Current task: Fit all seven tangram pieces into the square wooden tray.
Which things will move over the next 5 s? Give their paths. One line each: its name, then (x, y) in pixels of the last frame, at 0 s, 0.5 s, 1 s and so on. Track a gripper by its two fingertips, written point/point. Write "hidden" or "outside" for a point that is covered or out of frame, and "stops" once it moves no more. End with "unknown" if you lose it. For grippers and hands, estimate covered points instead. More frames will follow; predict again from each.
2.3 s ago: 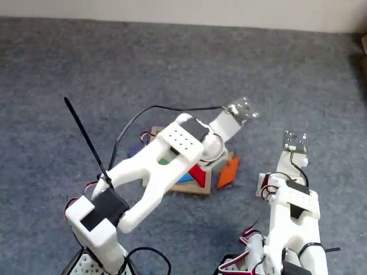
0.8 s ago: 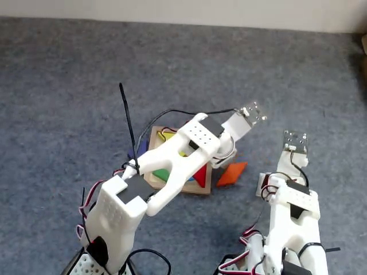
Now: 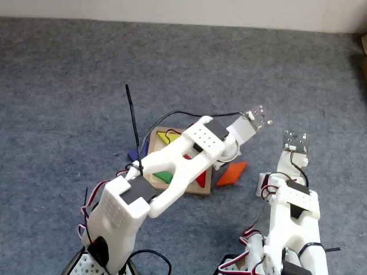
left gripper: (217, 154)/(227, 162) (220, 156)/(229, 164) (211, 144)/(222, 154) (216, 145)/(227, 154) (217, 147)/(227, 155) (214, 142)/(223, 150) (190, 124)/(201, 130) (144, 135)/(155, 139) (93, 154)/(104, 155) (84, 169)/(94, 168) (84, 175)/(94, 174)
right gripper: (259, 190)/(270, 191) (259, 190)/(270, 191) (259, 190)/(270, 191) (259, 190)/(270, 191) (259, 190)/(270, 191) (259, 190)/(270, 191) (259, 190)/(270, 191) (241, 183)/(250, 182) (217, 174)/(227, 170) (175, 177)/(183, 172) (156, 176)/(163, 171)

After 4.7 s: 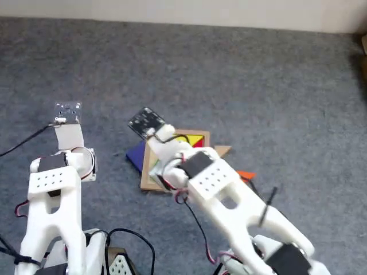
orange parallelogram: (236, 180) (236, 180) (236, 180) (236, 180) (236, 180) (237, 181) (237, 182) (238, 183) (240, 184) (242, 184) (244, 182)
green square: (162, 171) hidden (171, 168) stops
right gripper: (157, 179)/(163, 174) (157, 175)/(164, 170) (179, 176)/(187, 172) (203, 168)/(211, 164) (216, 173)/(228, 166) (221, 182)/(237, 171) (225, 187)/(242, 172) (230, 192)/(243, 174) (235, 192)/(245, 175) (240, 191)/(247, 176) (242, 188)/(248, 176)

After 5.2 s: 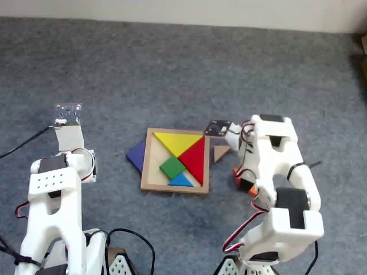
orange parallelogram: (245, 182) (215, 152) hidden hidden hidden (151, 156) (148, 157) (148, 164) (153, 170) (158, 169) (159, 163)
small light blue triangle: (181, 181) (181, 181) (181, 181) (181, 181) (181, 181) (181, 181) (181, 181) (185, 182) (189, 182) stops
left gripper: (84, 175)/(94, 174) (84, 175)/(94, 174) (79, 175)/(89, 173) (79, 175)/(89, 173) (78, 175)/(88, 173) (77, 175)/(87, 173) (74, 175)/(85, 173) stops
right gripper: (242, 188)/(248, 176) (214, 160)/(218, 147) (175, 154)/(174, 141) (167, 159)/(161, 147) (165, 161)/(161, 149) (162, 163)/(162, 151) (148, 163)/(155, 152) (141, 168)/(152, 159) (146, 171)/(157, 162) (151, 168)/(162, 160) (153, 166)/(163, 158)

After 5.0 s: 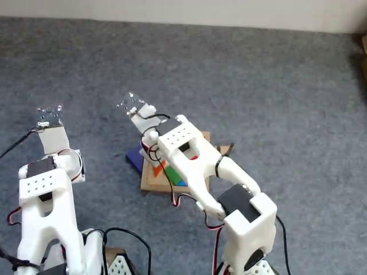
orange parallelogram: (159, 163) (159, 159) (159, 159) (159, 160) (157, 161) (159, 159) (165, 151) (78, 163) (78, 163) (79, 162) (81, 161)
left gripper: (73, 175)/(83, 174) (73, 175)/(83, 174) (73, 175)/(83, 174) (73, 175)/(83, 174) (73, 175)/(83, 174) (73, 175)/(83, 174) (73, 175)/(83, 174) (73, 175)/(83, 174) (63, 167)/(79, 161) (64, 165)/(89, 161) (75, 163)/(96, 163)
right gripper: (153, 166)/(163, 158) (156, 159)/(166, 152) (158, 157)/(167, 150) (152, 164)/(162, 157) (150, 171)/(160, 163) (155, 167)/(164, 159) (158, 159)/(168, 152) (174, 154)/(181, 146) (180, 150)/(188, 143) (201, 152)/(209, 146) (216, 163)/(225, 159)

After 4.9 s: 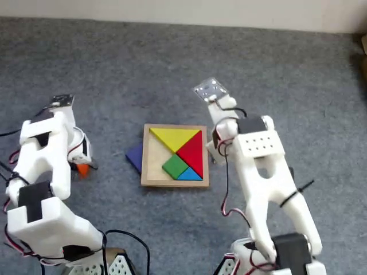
orange parallelogram: (81, 161) hidden (88, 136) (89, 134) (79, 137) (92, 129) (109, 122) (148, 137) (160, 152) (159, 158) (159, 158)
left gripper: (73, 167)/(96, 167) (79, 147)/(93, 146) (81, 141)/(104, 141) (82, 131)/(107, 129) (72, 133)/(99, 131) (87, 124)/(104, 123) (106, 117)/(114, 117) (145, 134)/(153, 134) (158, 142)/(169, 143) (155, 140)/(169, 141) (151, 137)/(165, 139)
right gripper: (215, 160)/(224, 156) (221, 174)/(230, 170) (220, 175)/(229, 171) (220, 178)/(229, 175) stops

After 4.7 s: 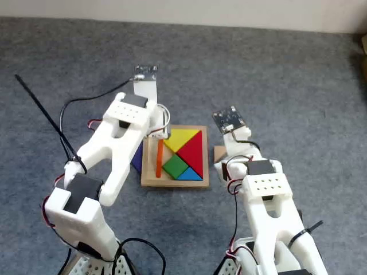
orange parallelogram: (159, 158) (159, 158) (151, 151) (149, 149) (152, 149) (154, 149) stops
left gripper: (153, 138)/(167, 139) (149, 136)/(165, 139) (127, 143)/(147, 147) (120, 146)/(143, 149) (125, 145)/(148, 147) (129, 144)/(152, 146) (126, 136)/(148, 138) (124, 119)/(144, 120) (112, 129)/(130, 130) (99, 156)/(115, 155) (97, 167)/(112, 165)
right gripper: (220, 178)/(229, 175) (220, 178)/(229, 175) (220, 178)/(229, 175) (220, 178)/(229, 175) (220, 178)/(229, 175) (220, 178)/(229, 175) (220, 178)/(229, 175) (224, 175)/(233, 172) (219, 164)/(228, 160) (215, 149)/(225, 145) (219, 149)/(230, 143)

